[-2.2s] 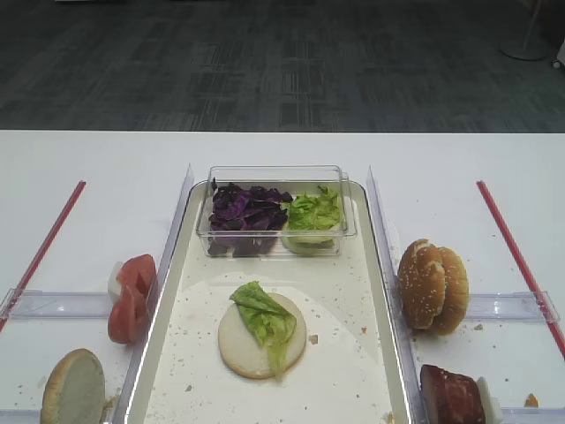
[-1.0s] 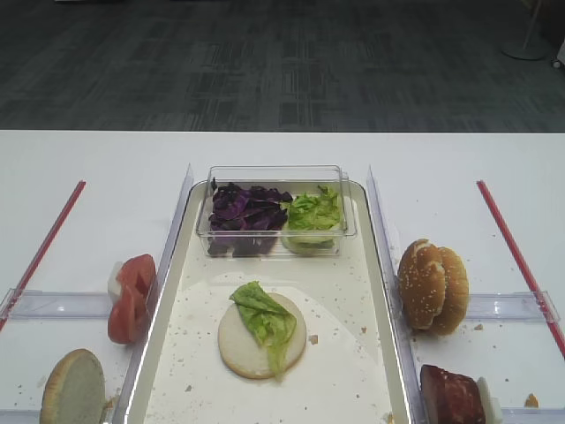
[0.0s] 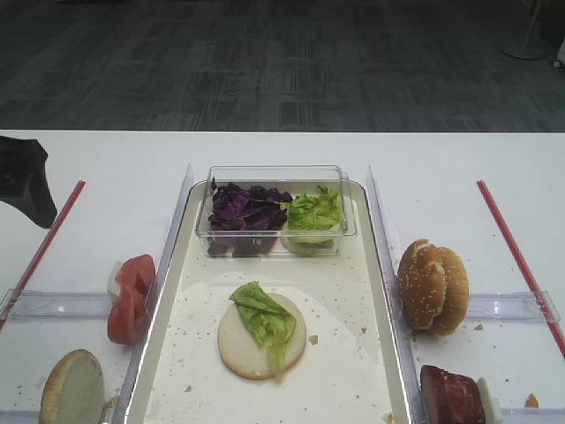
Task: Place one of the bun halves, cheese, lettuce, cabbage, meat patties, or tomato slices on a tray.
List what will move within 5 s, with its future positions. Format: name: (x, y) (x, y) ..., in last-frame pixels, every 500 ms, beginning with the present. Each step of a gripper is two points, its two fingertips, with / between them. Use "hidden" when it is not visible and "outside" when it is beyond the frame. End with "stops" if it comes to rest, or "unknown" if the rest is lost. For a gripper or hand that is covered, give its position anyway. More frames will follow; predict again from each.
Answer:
robot's left gripper: outside/(37, 221) (17, 271)/(73, 269) (41, 243)/(88, 242) (97, 254)/(142, 254) (113, 277)/(157, 278) (124, 274)/(162, 274) (131, 269)/(168, 267) (137, 280)/(170, 279) (138, 279)/(165, 278) (137, 278)/(157, 278) (139, 278)/(150, 278)

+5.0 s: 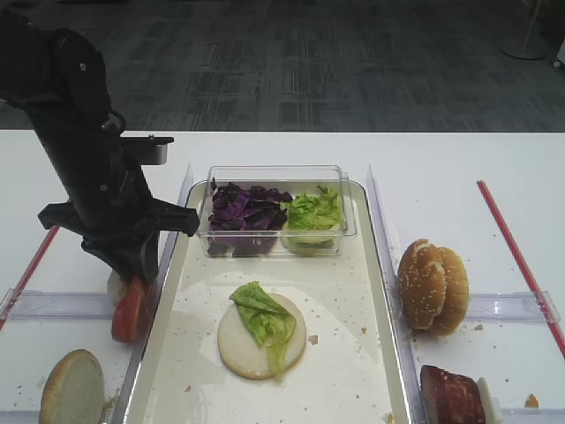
red tomato slice: (139, 296) (138, 295) (139, 278) (140, 262) (160, 261) (220, 249) (248, 242) (261, 261) (274, 281) (274, 302) (262, 323)
robot's left gripper: (139, 278)/(150, 278) (137, 279)/(142, 279) (135, 274)/(140, 275) (138, 243)/(144, 243) (160, 244)/(165, 244) (220, 231)/(225, 230) (250, 219)/(254, 218) (277, 264)/(281, 262) (281, 270)/(284, 268) (269, 271)/(273, 268) (262, 302)/(266, 299)

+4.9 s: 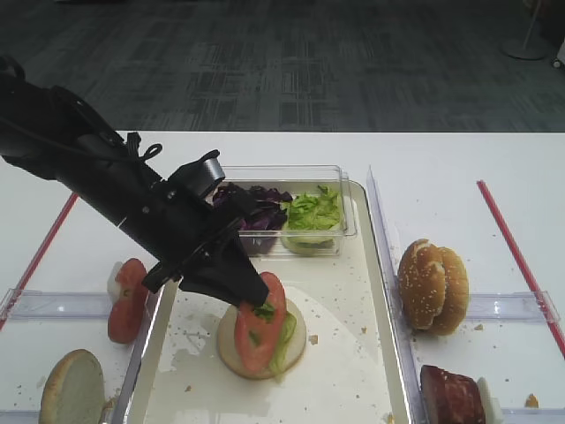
red tomato slice: (260, 322) (271, 323) (267, 327) (269, 335) (269, 334) (266, 334) (262, 334) stops
robot's left gripper: (261, 303)/(264, 301) (271, 303)/(274, 301) (265, 311)/(268, 309) (264, 319)/(267, 316) (264, 317)/(267, 315) (262, 317)/(267, 313) (250, 304)/(266, 290) (247, 307)/(273, 285) (236, 288)/(264, 272) (201, 243)/(235, 234) (142, 212)/(180, 215)

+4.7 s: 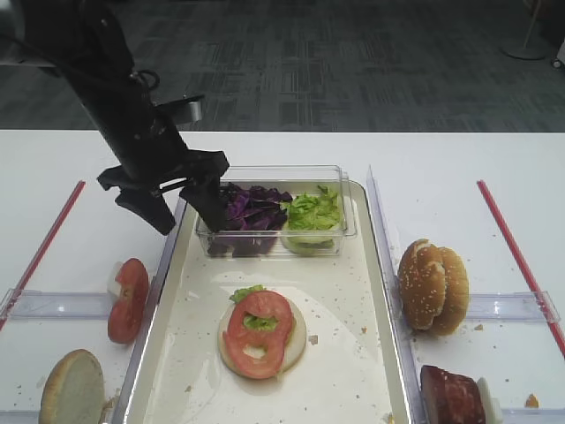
robot's left gripper: (177, 230)/(213, 227) (121, 207)/(160, 215) (115, 204)/(153, 213) (56, 196)/(97, 201) (41, 195)/(82, 200) (46, 194)/(86, 198) (16, 187)/(61, 191) outside/(10, 231) outside outside outside

